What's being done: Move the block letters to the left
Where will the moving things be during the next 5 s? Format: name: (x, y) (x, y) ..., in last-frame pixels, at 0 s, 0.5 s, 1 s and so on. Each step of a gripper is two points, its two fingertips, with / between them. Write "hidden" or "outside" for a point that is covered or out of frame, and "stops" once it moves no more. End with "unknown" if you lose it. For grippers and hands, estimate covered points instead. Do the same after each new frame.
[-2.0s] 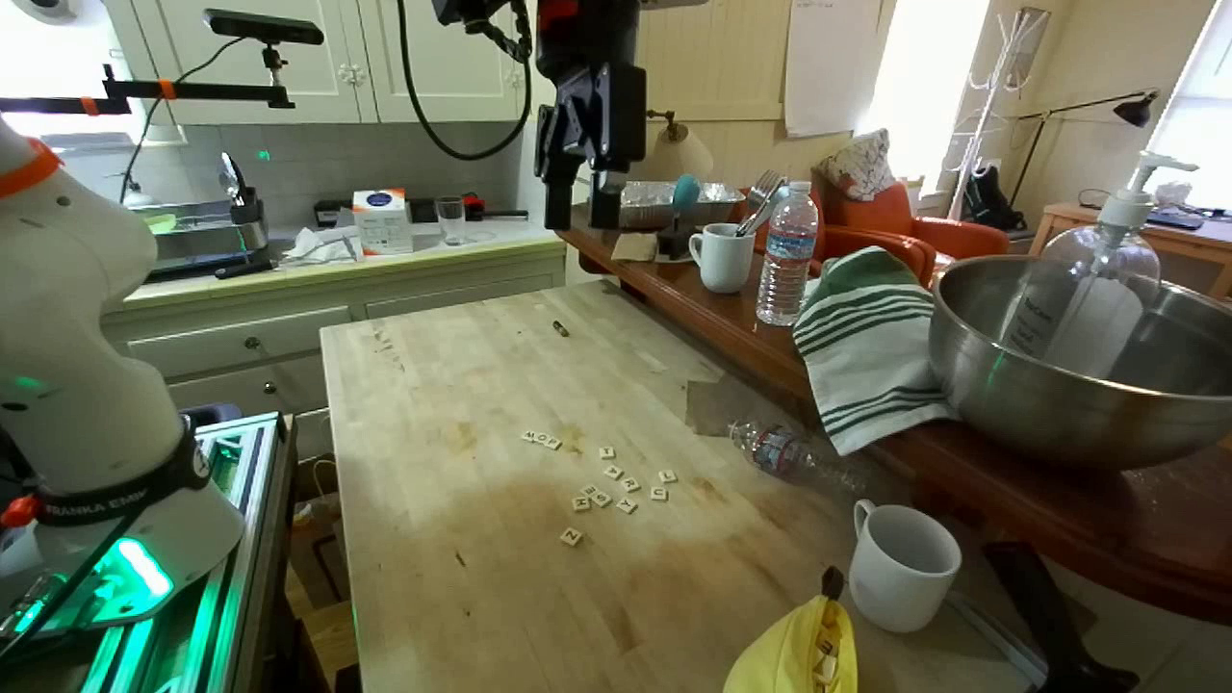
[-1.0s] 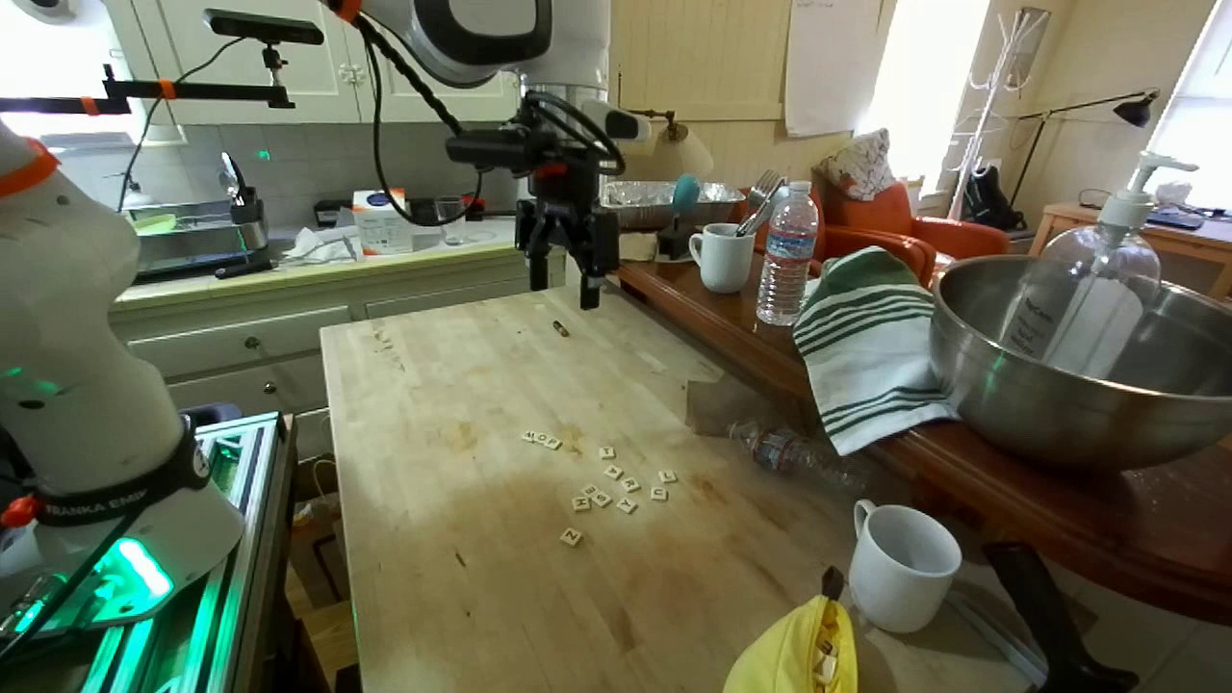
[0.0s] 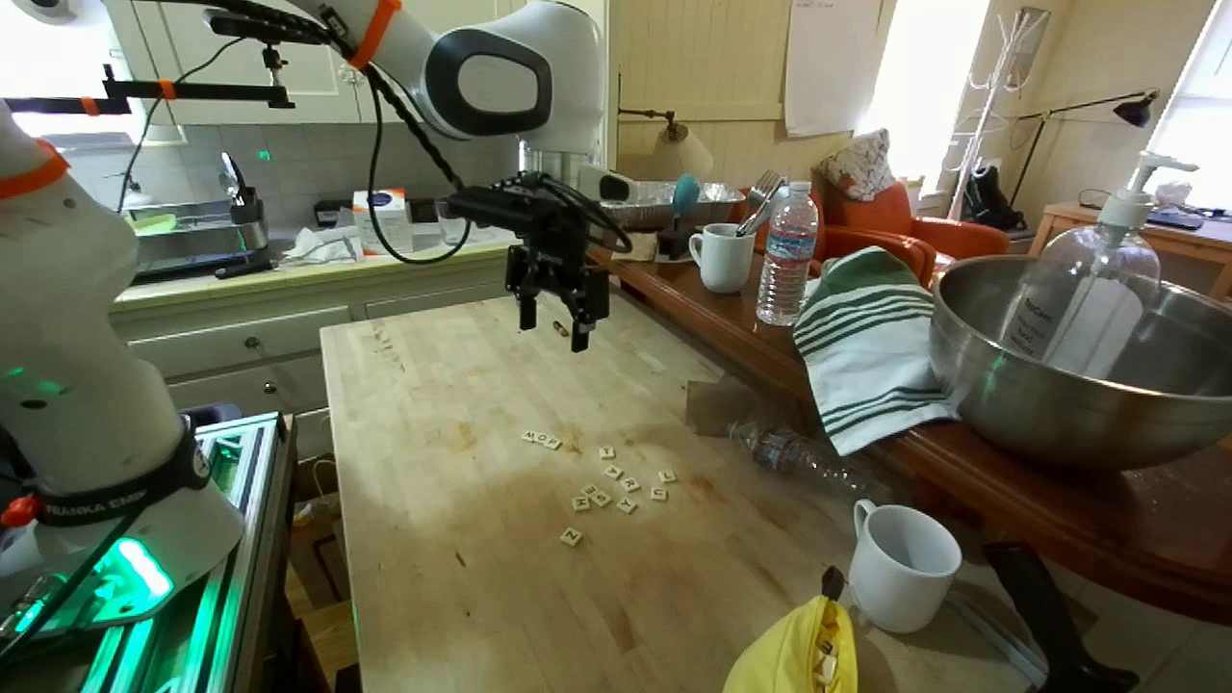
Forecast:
cream letter tile: (529, 437) (529, 437) (529, 437) (529, 437) (529, 437) (529, 437) (529, 437) (528, 437) (512, 434) (497, 428) (482, 423)
cream letter tile: (541, 439) (541, 439) (541, 439) (541, 439) (541, 439) (541, 439) (541, 439) (540, 439) (524, 437) (507, 433) (491, 429)
gripper: (579, 351)/(530, 332) (554, 387)/(519, 369) (540, 405)/(531, 401) (531, 419)/(531, 419) (537, 427)/(537, 427) (543, 438)/(543, 438) (544, 439)/(543, 439) (542, 438)/(541, 437) (526, 435)/(526, 435) (507, 430)/(506, 430) (493, 426)/(493, 426)

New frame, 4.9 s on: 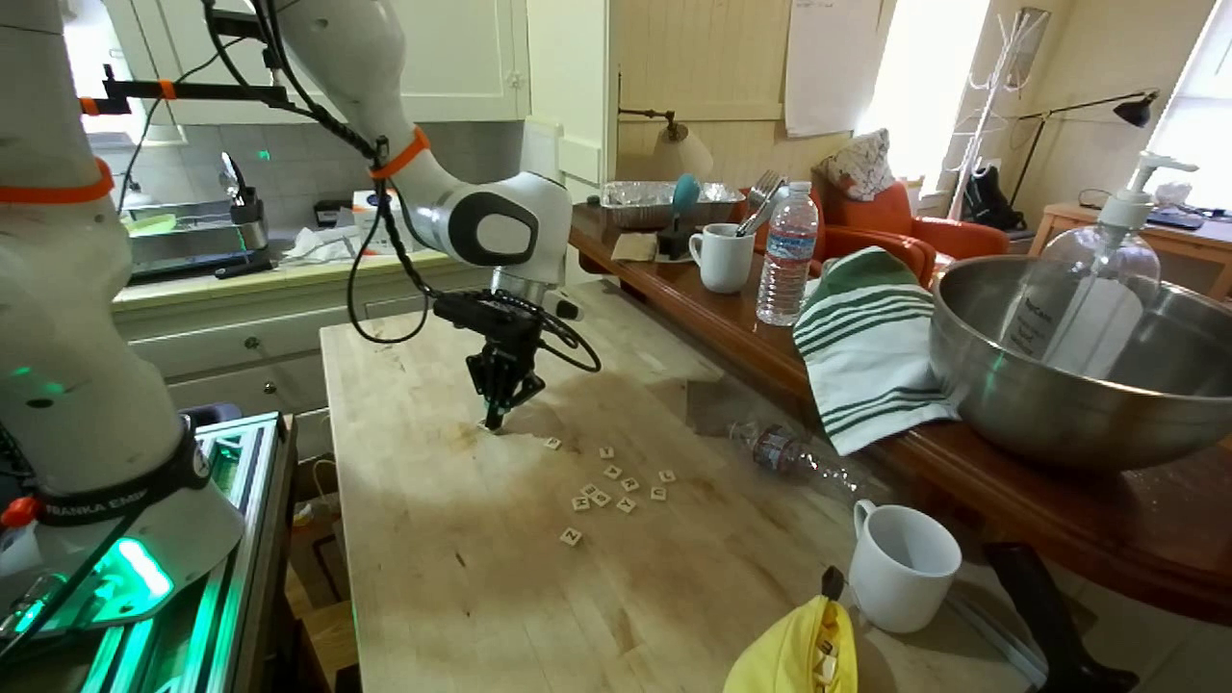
cream letter tile: (606, 452) (606, 452) (606, 452) (606, 452) (606, 452) (606, 452) (606, 452) (606, 451) (602, 448) (584, 436) (574, 428)
gripper: (495, 427)/(494, 427) (486, 424)/(485, 424) (490, 421)/(490, 421) (524, 406)/(524, 406) (569, 407)/(568, 406) (604, 440)/(604, 439) (618, 453)/(618, 453) (617, 453)/(617, 453) (612, 447)/(612, 447) (592, 437)/(591, 437) (581, 428)/(581, 428)

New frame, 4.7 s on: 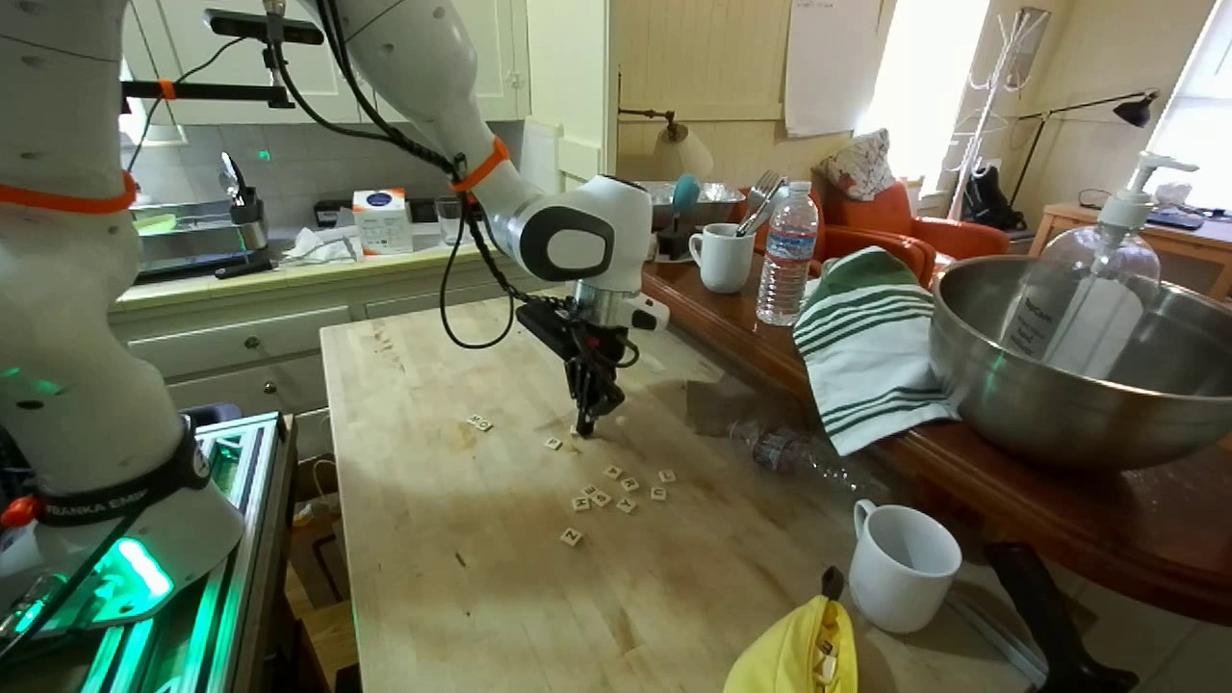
cream letter tile: (614, 472) (614, 472) (614, 472) (614, 472) (614, 472) (614, 472) (614, 472) (614, 472) (615, 471) (620, 464) (621, 447)
gripper: (586, 433)/(586, 433) (580, 427)/(580, 426) (573, 424)/(573, 424) (576, 412)/(576, 411) (591, 424)/(590, 424) (616, 447)/(616, 446) (616, 459)/(616, 458) (618, 466)/(618, 465) (621, 476)/(621, 475) (629, 469)/(629, 468) (630, 447)/(630, 447)

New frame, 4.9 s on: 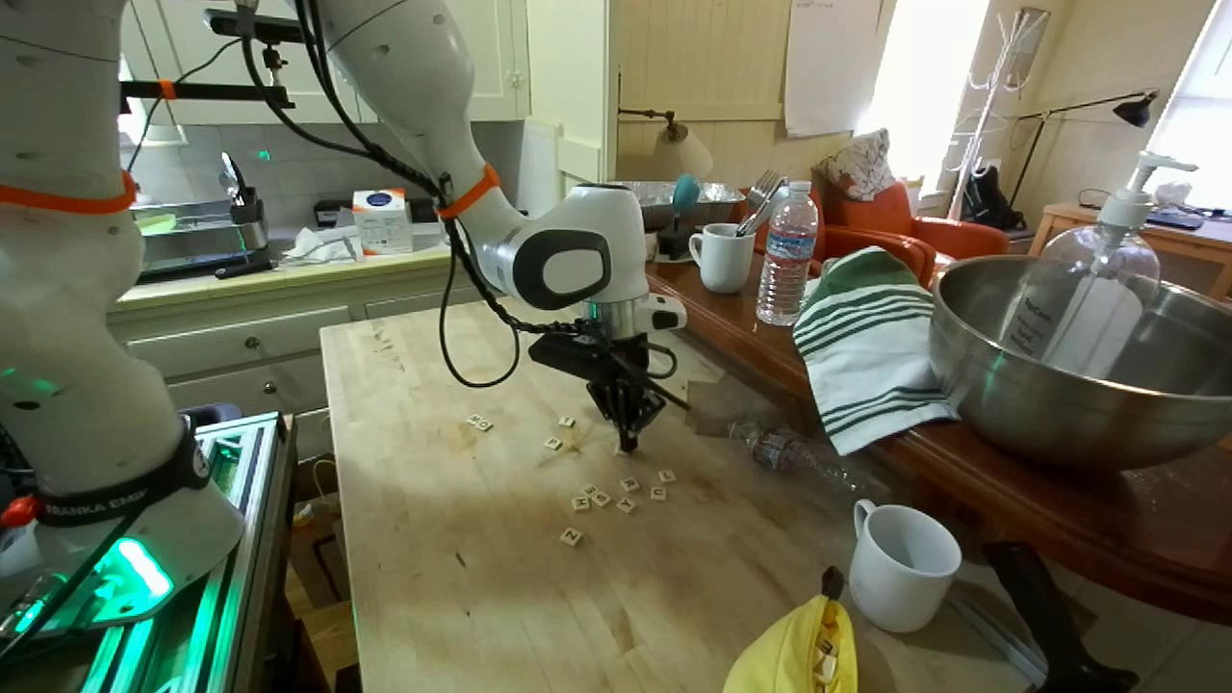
cream letter tile: (622, 449) (617, 435) (604, 427) (587, 426) (578, 427) stops
gripper: (631, 449)/(630, 449) (626, 431)/(626, 431) (613, 423)/(612, 423) (596, 422)/(595, 422) (586, 422)/(585, 422) stops

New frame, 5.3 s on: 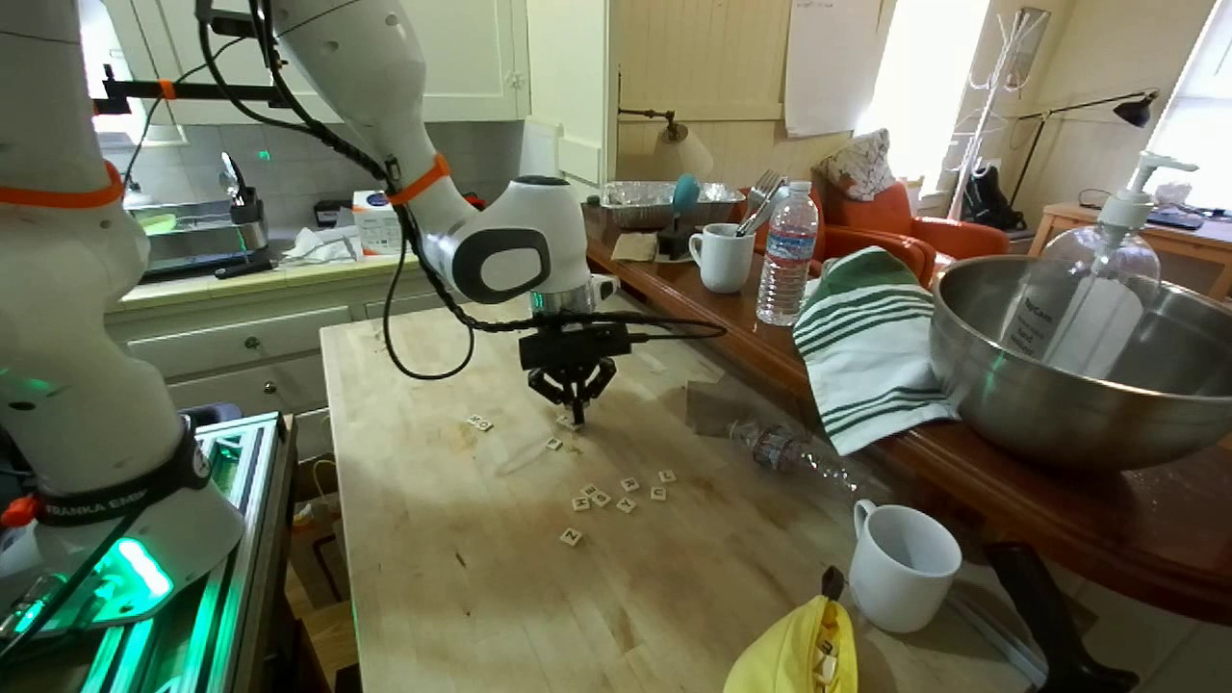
gripper: (581, 420)/(580, 420) (581, 420)/(580, 420) (585, 418)/(584, 418) (582, 422)/(581, 422) (564, 436)/(563, 436) (556, 447)/(556, 447) (554, 450)/(554, 450) (558, 452)/(558, 452) (564, 449)/(563, 449) (572, 446)/(572, 446) (577, 444)/(577, 444)

